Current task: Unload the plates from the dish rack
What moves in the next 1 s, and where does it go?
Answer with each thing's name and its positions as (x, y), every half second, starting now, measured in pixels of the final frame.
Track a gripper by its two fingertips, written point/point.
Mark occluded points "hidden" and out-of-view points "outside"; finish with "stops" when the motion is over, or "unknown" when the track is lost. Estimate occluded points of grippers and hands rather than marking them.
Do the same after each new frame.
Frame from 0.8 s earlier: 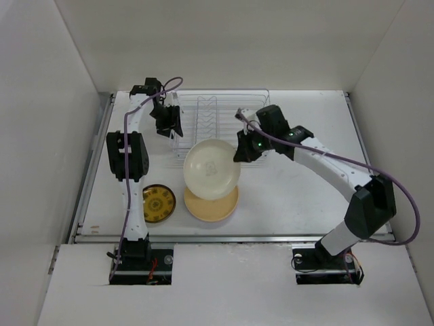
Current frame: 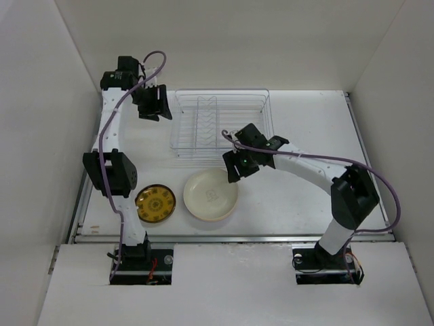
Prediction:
robot's left gripper: (159, 119)/(171, 118) (61, 132)/(94, 123) (52, 169)/(89, 159)
robot's right gripper: (229, 181)/(240, 175) (336, 118)/(363, 137) (356, 136)/(385, 153)

